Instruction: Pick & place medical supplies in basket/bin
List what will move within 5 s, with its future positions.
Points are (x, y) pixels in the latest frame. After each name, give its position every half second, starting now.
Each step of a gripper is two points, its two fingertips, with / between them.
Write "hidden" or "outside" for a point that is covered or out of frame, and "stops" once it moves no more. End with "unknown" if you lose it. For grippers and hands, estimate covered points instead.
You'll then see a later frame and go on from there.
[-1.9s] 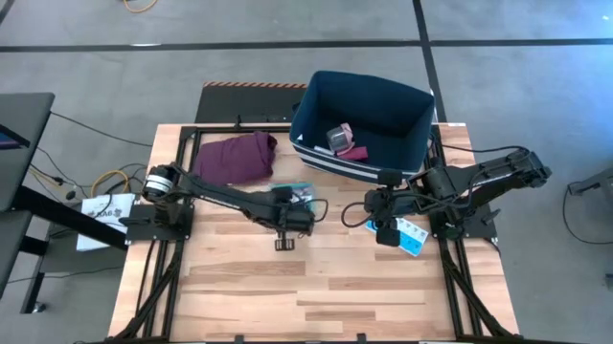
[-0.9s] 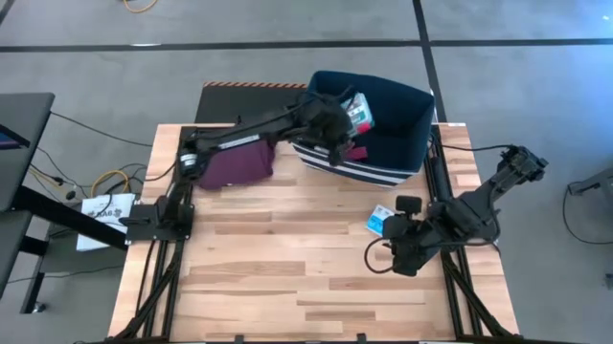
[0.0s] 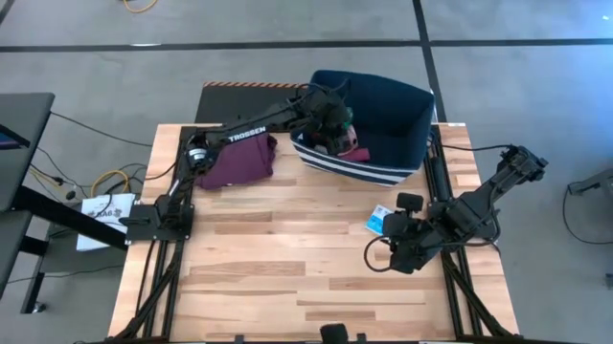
blue and white box: (397, 231) (397, 231) (397, 231) (397, 231) (382, 235) (345, 246) (340, 247) (319, 247) (313, 247) stops
robot's left gripper: (344, 125)/(346, 130) (332, 109)/(334, 116) (301, 169)/(301, 177) (276, 226)/(277, 234) (256, 262)/(258, 270) (266, 250)/(269, 256) (291, 239)/(295, 245) (298, 237)/(302, 242) (302, 237)/(306, 242) (306, 253)/(307, 253) (308, 251)/(308, 251)
robot's right gripper: (382, 240)/(383, 229) (375, 233)/(377, 221) (385, 227)/(391, 219) (401, 233)/(407, 225) (397, 234)/(403, 228) (341, 245)/(345, 239) (357, 265)/(360, 258) (345, 264)/(348, 258) (323, 271)/(324, 264) (325, 267)/(326, 260) (334, 262)/(335, 256)

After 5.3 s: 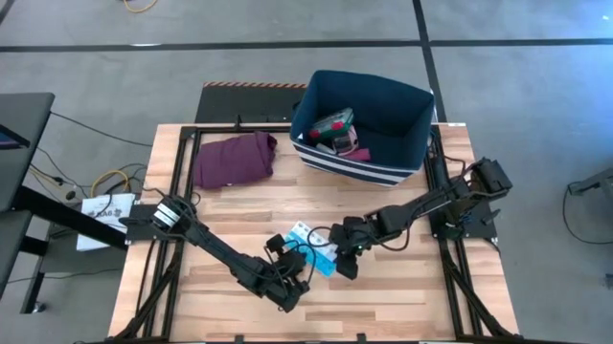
blue and white box: (311, 248) (311, 250) (310, 251) (309, 252) (308, 255) (308, 256) (306, 255) (327, 178) (361, 83) (362, 105) (363, 126)
robot's left gripper: (307, 254)/(307, 254) (303, 255)/(303, 255) (302, 255)/(302, 255) (299, 256)/(299, 256) (297, 261)/(297, 261) (300, 260)/(300, 260) (292, 259)/(292, 259) (269, 248)/(269, 248) (254, 223)/(254, 223) (258, 213)/(258, 213) (259, 213)/(259, 213)
robot's right gripper: (333, 262)/(334, 254) (331, 251)/(334, 239) (322, 257)/(326, 247) (318, 260)/(323, 251) (313, 267)/(317, 259) (308, 266)/(312, 258) (308, 264)/(309, 258) (282, 249)/(280, 240) (353, 102)/(358, 94) (365, 125)/(371, 120) (360, 145)/(368, 137)

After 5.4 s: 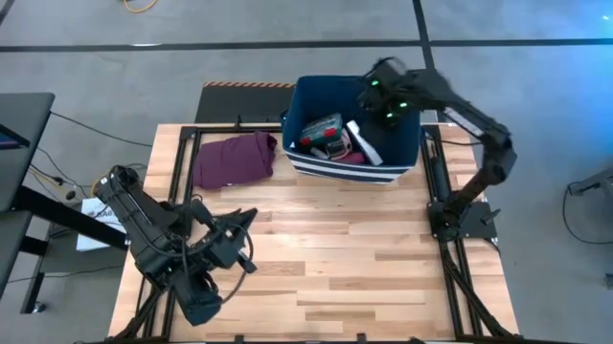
robot's left gripper: (257, 208)/(257, 208) (209, 160)/(209, 160) (223, 189)/(223, 189) (250, 220)/(250, 220) (236, 195)/(236, 195) (252, 191)/(252, 191) (256, 190)/(256, 190) (260, 197)/(260, 197) (270, 200)/(270, 200) (252, 191)/(252, 191) (234, 201)/(234, 201)
robot's right gripper: (363, 136)/(371, 124) (400, 158)/(402, 139) (409, 199)/(404, 181) (423, 198)/(418, 178) (424, 201)/(416, 181) (398, 191)/(394, 174) (426, 233)/(412, 214) (399, 228)/(391, 210) (389, 215)/(385, 198) stops

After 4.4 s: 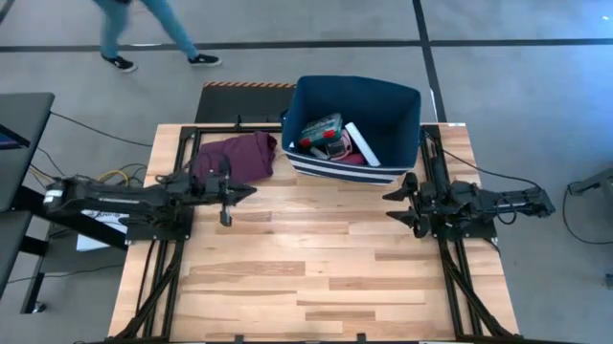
robot's left gripper: (259, 189)/(259, 189) (234, 199)/(234, 199) (243, 207)/(243, 207) stops

